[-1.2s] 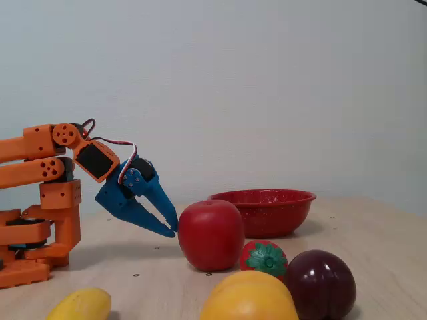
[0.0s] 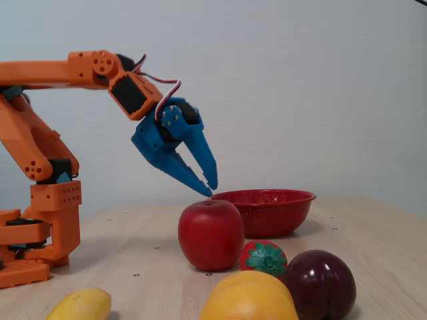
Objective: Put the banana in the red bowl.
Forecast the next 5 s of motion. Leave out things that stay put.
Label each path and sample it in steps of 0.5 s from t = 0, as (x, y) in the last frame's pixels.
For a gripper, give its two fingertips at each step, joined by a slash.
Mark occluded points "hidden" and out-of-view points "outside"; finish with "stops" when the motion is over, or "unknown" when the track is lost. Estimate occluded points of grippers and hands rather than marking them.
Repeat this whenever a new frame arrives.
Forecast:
yellow banana: (77, 313) (77, 313) (77, 313) (77, 313) (75, 313) (74, 313) (72, 306) (145, 202) (239, 115) (263, 125) (257, 170)
blue robot gripper: (210, 195)/(215, 188) (143, 226)/(181, 214) (77, 256)/(148, 240) (10, 287)/(115, 265) (16, 299)/(114, 285) (22, 311)/(114, 304) (28, 313)/(110, 308) (100, 232)/(163, 221) (203, 151)/(241, 138) (235, 151)/(260, 135) (228, 187)/(251, 171)

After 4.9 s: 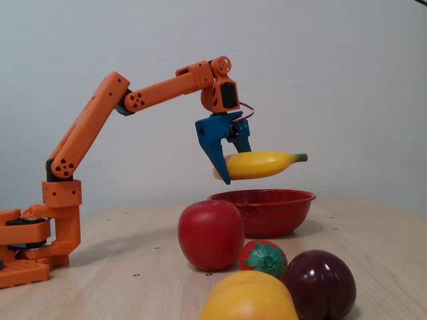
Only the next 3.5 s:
yellow banana: (257, 165) (256, 185) (249, 194) stops
blue robot gripper: (228, 183)/(251, 167) (228, 197)/(253, 183) (233, 181)/(253, 174) (225, 135)/(230, 131) (172, 133)/(177, 126) (168, 220)/(172, 215) (168, 239)/(171, 234) (169, 241)/(172, 235)

